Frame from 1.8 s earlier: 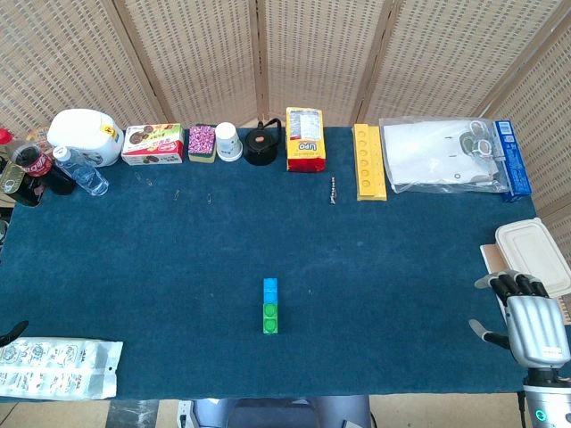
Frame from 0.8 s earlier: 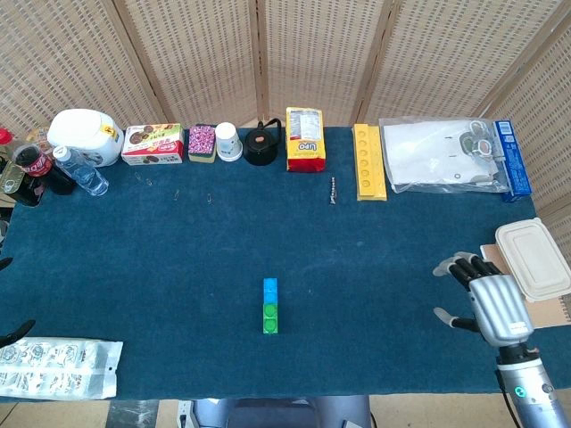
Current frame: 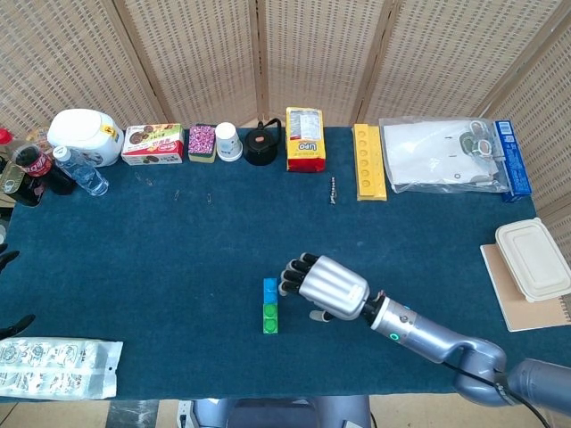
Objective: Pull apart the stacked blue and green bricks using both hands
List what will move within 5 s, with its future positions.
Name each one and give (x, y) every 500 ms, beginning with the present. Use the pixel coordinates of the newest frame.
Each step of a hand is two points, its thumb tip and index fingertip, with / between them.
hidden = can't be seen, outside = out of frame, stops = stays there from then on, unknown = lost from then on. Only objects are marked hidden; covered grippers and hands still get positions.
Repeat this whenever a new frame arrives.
long blue brick: (270, 305) (270, 305) (270, 305) (270, 305) (270, 306) (273, 306) (279, 300) (292, 285) (310, 272) (316, 258) (312, 251)
short green brick: (270, 318) (270, 318) (270, 318) (270, 318) (270, 319) (270, 322) (280, 311) (304, 286) (324, 264) (334, 249) (333, 243)
left robot hand: (34, 317)/(19, 253) (26, 321)/(10, 258) (19, 325)/(2, 263) (14, 328)/(0, 265) (11, 330)/(0, 267) (12, 331)/(0, 267) (44, 328)/(38, 264) (110, 322)/(122, 261) (181, 300)/(192, 247) (230, 284)/(237, 229) (258, 280)/(267, 230)
right robot hand: (311, 315)/(283, 292) (290, 319)/(261, 307) (273, 322)/(243, 319) (275, 320)/(243, 319) (277, 321)/(251, 321) (276, 327)/(255, 321) (282, 322)/(269, 305) (297, 299)/(300, 276) (314, 277)/(323, 252) (322, 259)/(331, 234) (320, 252)/(330, 226)

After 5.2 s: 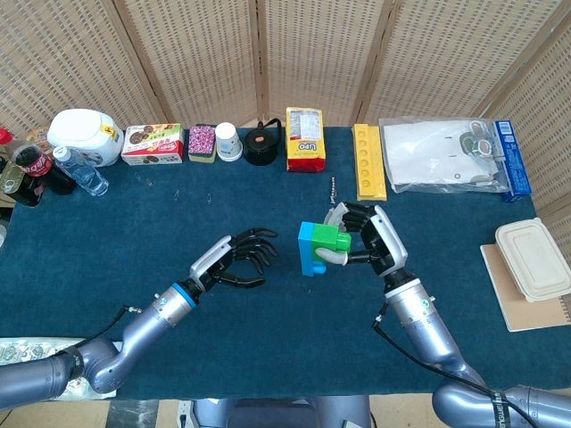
long blue brick: (310, 251) (298, 259) (293, 261) (296, 260) (296, 260) (296, 255) (291, 246) (279, 241) (236, 242) (192, 251) (178, 264)
short green brick: (330, 243) (318, 251) (311, 254) (314, 253) (314, 252) (317, 250) (323, 248) (332, 246) (341, 263) (352, 286) (371, 287)
left robot hand: (265, 281)/(277, 235) (286, 282)/(298, 238) (303, 286)/(308, 243) (298, 280)/(310, 236) (294, 276)/(310, 232) (292, 267)/(308, 226) (283, 258)/(298, 214) (268, 253)/(282, 208) (226, 252)/(235, 202) (185, 261)/(188, 210) (174, 272)/(175, 225)
right robot hand: (318, 251)/(327, 226) (305, 261)/(315, 235) (299, 265)/(309, 239) (302, 263)/(312, 237) (302, 263)/(312, 236) (305, 260)/(315, 235) (310, 257)/(320, 232) (320, 255)/(330, 231) (329, 275)/(341, 252) (344, 297)/(347, 276) (365, 299)/(359, 276)

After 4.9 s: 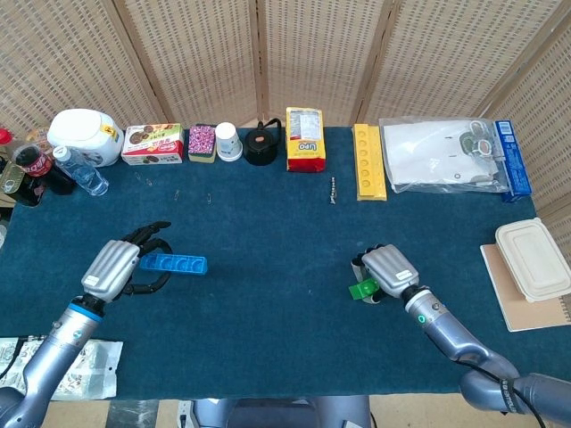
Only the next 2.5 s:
long blue brick: (173, 264) (197, 266) (209, 284) (211, 301) stops
short green brick: (367, 288) (388, 285) (398, 287) stops
left robot hand: (170, 272)/(170, 224) (192, 275)/(195, 228) (213, 284)/(222, 232) (214, 284)/(223, 223) (130, 286)/(120, 220) (65, 304)/(31, 240)
right robot hand: (363, 300)/(360, 280) (371, 295)/(355, 258) (379, 290)/(360, 243) (389, 281)/(376, 232) (413, 275)/(408, 225) (445, 286)/(447, 235)

